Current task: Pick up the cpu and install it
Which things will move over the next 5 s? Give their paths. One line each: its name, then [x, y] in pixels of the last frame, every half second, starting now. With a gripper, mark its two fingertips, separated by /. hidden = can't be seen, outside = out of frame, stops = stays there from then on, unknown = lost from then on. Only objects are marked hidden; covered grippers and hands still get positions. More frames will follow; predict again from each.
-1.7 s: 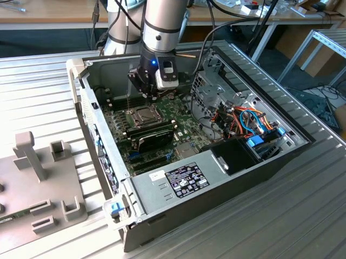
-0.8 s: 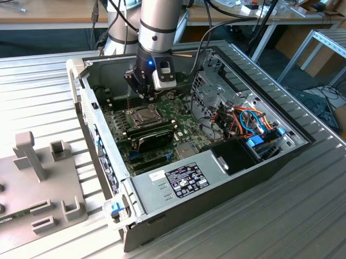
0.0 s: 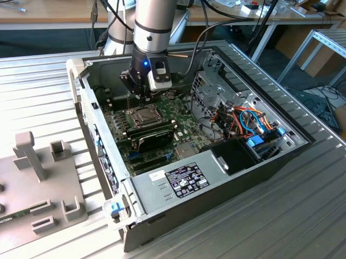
gripper: [142, 105]/[142, 105] [141, 104]/[141, 104] [142, 104]/[141, 103] [141, 104]/[141, 104] [141, 104]/[140, 104] [137, 105]/[137, 104] [135, 104]/[135, 104] [135, 104]/[135, 104] [135, 103]/[134, 103] [132, 102]/[132, 102] [131, 102]/[131, 102]

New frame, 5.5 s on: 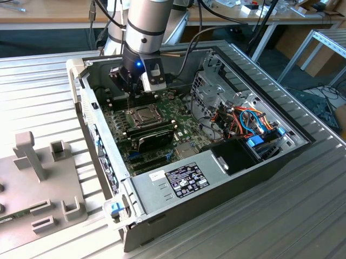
gripper: [131, 102]/[130, 101] [129, 102]/[129, 102] [127, 102]/[127, 102] [125, 102]/[125, 102] [123, 100]/[123, 100] stops

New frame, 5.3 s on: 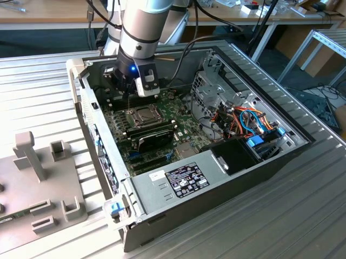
metal CPU socket lever: [129, 102] [133, 103] [136, 103] stops
gripper: [125, 99]/[124, 99] [127, 99]/[126, 99] [128, 98]/[128, 98] [129, 98]/[129, 98] [130, 100]/[129, 100] [130, 101]/[130, 101] [131, 101]/[130, 101] [131, 102]/[131, 102] [131, 102]/[131, 102] [130, 100]/[130, 100] [130, 99]/[130, 99]

